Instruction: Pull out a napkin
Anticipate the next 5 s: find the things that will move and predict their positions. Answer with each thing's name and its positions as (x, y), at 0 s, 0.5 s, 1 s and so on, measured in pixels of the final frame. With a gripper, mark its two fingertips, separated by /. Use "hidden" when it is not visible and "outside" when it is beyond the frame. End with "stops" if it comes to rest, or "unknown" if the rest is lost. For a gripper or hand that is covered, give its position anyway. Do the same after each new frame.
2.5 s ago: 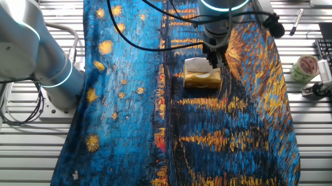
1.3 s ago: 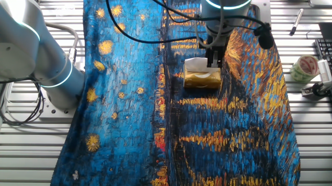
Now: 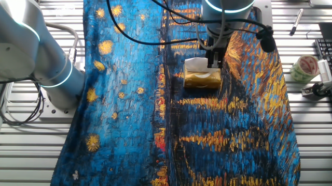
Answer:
gripper: (212, 63)/(212, 63) (211, 59)/(211, 59) (210, 58)/(210, 58) (210, 58)/(210, 59) (210, 56)/(210, 61) (210, 53)/(210, 58) (211, 50)/(211, 55) (210, 53)/(210, 57) (209, 54)/(209, 59) (209, 56)/(208, 61) (208, 57)/(208, 62)

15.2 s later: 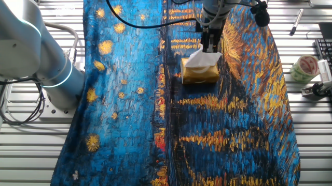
gripper: (207, 50)/(207, 50) (205, 49)/(205, 49) (204, 48)/(204, 48) (204, 47)/(204, 47) (203, 46)/(203, 46) (202, 46)/(202, 46) (202, 46)/(202, 46) (204, 42)/(204, 42) stops

